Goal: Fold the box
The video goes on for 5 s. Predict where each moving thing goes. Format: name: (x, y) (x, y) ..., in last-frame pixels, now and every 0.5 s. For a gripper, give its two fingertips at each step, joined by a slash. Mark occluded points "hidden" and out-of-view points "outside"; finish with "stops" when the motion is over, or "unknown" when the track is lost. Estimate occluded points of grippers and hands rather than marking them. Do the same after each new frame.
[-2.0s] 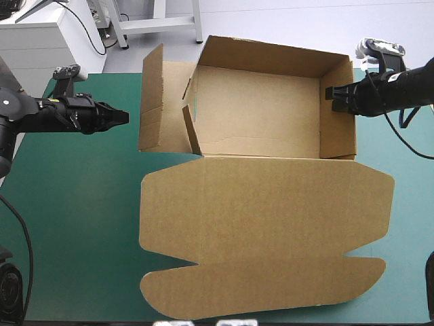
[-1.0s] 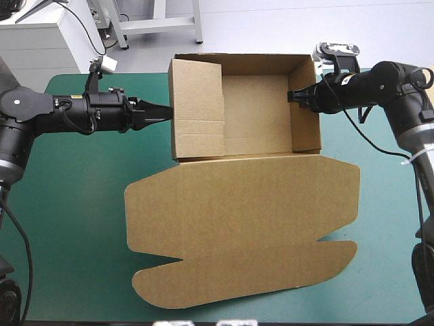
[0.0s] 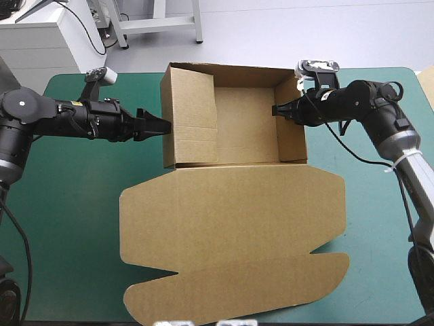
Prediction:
brown cardboard box: (234, 194) (234, 198) (216, 197) (202, 204) (192, 212) (193, 215) (197, 217) (209, 220) (221, 223) (222, 222) (230, 218)
left gripper: (171, 124)/(171, 130) (174, 121)/(174, 127) (165, 129)/(164, 136) (151, 137)/(150, 144) (137, 145)/(127, 146) (132, 151)/(120, 151) (133, 156)/(120, 156) (149, 157)/(136, 157) (165, 159)/(151, 158) (173, 158)/(153, 157) (176, 146)/(156, 146)
right gripper: (285, 117)/(291, 117) (284, 118)/(290, 118) (274, 118)/(281, 118) (260, 126)/(266, 126) (249, 136)/(255, 136) (248, 140)/(254, 140) (251, 143)/(257, 143) (260, 146)/(266, 146) (269, 148)/(276, 148) (267, 156)/(282, 154) (270, 141)/(285, 138)

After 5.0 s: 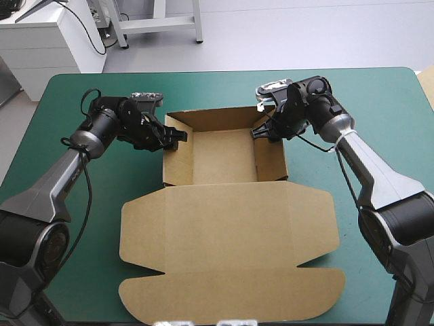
brown cardboard box: (230, 218) (229, 214) (229, 214) (229, 214) (236, 211) (272, 197) (307, 183) (344, 191) (380, 199) (388, 200) (388, 200)
left gripper: (176, 147)/(156, 147) (176, 129)/(157, 129) (160, 145)/(144, 143) (143, 171)/(131, 165) (125, 226)/(119, 211) (118, 267)/(112, 246) (110, 307)/(106, 281) (110, 306)/(106, 281) (110, 306)/(106, 281) (111, 306)/(106, 280) (113, 296)/(109, 268)
right gripper: (270, 141)/(285, 139) (271, 129)/(287, 126) (271, 135)/(285, 132) (269, 143)/(282, 141) (273, 151)/(281, 150) (314, 138)/(321, 137) (355, 124)/(362, 124) outside outside outside (367, 192)/(380, 177)

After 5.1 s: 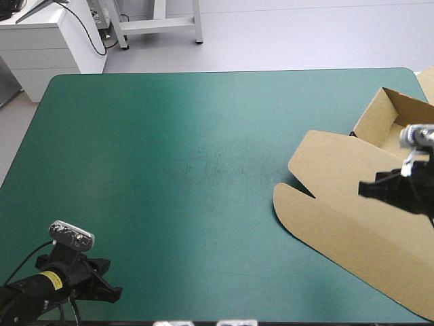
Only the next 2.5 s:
left gripper: (114, 294)/(109, 265) (110, 311)/(104, 270) (109, 313)/(103, 271) stops
right gripper: (367, 192)/(380, 177) (346, 280)/(357, 252) (344, 292)/(355, 259) (341, 302)/(354, 266) (340, 309)/(353, 270) (340, 309)/(353, 270)

